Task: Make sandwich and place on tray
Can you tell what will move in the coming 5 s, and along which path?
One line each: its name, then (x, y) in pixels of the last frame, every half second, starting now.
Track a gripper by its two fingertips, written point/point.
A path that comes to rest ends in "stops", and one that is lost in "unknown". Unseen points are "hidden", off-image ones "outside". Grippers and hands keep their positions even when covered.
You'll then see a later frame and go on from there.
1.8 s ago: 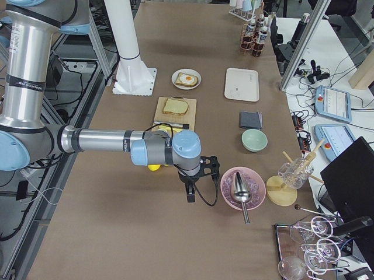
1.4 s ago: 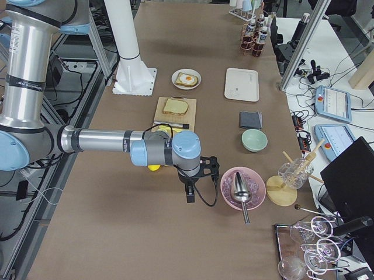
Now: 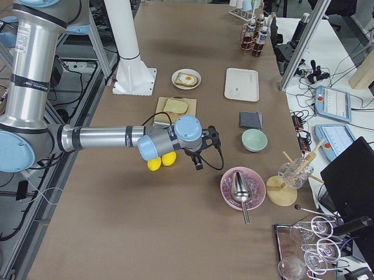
plain bread slice: (175, 107) (175, 107) (175, 107) (175, 107) (175, 107) (175, 107) (178, 102) (181, 94) (185, 87) (186, 78) (186, 76)
left gripper: (200, 170)/(198, 166) (195, 149)/(194, 146) (191, 129)/(190, 125) (186, 115)/(186, 111) (181, 116)/(181, 112) (176, 117)/(176, 112) (176, 113)/(176, 108) (179, 104)/(179, 100) (182, 95)/(182, 92) (182, 86)/(182, 83) (183, 84)/(183, 81)

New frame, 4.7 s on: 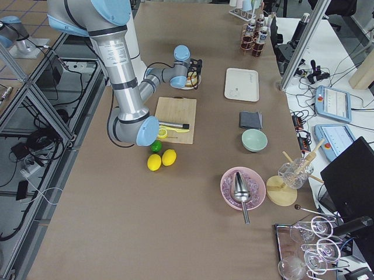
plain bread slice: (186, 76) (186, 76) (186, 76) (186, 76) (186, 76) (186, 76) (186, 76) (186, 76) (186, 76) (192, 75) (200, 72)
round white plate: (186, 79) (186, 79) (186, 79) (186, 79) (186, 79) (186, 79) (186, 79) (186, 79) (186, 79) (192, 78) (201, 75)
bread slice with fried egg: (186, 80) (186, 80) (186, 80) (186, 80) (186, 80) (186, 80) (186, 80) (186, 80) (186, 80) (192, 79) (201, 76)
left gripper: (182, 83)/(182, 80) (183, 84)/(183, 81) (183, 85)/(183, 81) (183, 86)/(183, 82) (190, 98)/(190, 94) (195, 110)/(195, 106) (194, 119)/(194, 114) (192, 121)/(192, 117) (190, 123)/(190, 119) (189, 125)/(189, 121) (189, 127)/(189, 123)
right gripper: outside outside outside outside outside (193, 52)/(193, 50) (185, 63)/(185, 61) (185, 66)/(185, 64) (185, 69)/(185, 67) (190, 69)/(190, 67) (199, 67)/(199, 65)

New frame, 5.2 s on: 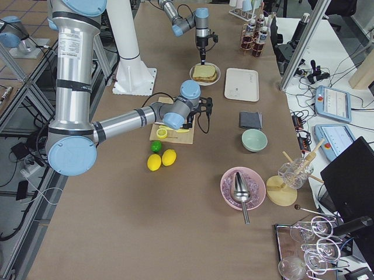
plain bread slice: (205, 71) (217, 74) (230, 76) (243, 79) stops
round white plate: (205, 74) (218, 77) (230, 79) (243, 82) stops
bread slice with fried egg: (205, 75) (218, 78) (230, 80) (243, 83) stops
left gripper: (189, 128)/(189, 124) (188, 134)/(188, 130) (187, 139)/(187, 135) (186, 145)/(186, 141) (187, 145)/(187, 141) (189, 146)/(189, 142) (190, 161)/(190, 157) (192, 178)/(192, 174) (193, 194)/(193, 190) (194, 197)/(194, 192) (195, 197)/(195, 193)
right gripper: (203, 65)/(203, 64) (215, 68)/(215, 66) (227, 70)/(227, 68) (238, 72)/(238, 71) (240, 73)/(239, 70) (244, 64)/(241, 61) outside outside outside outside outside

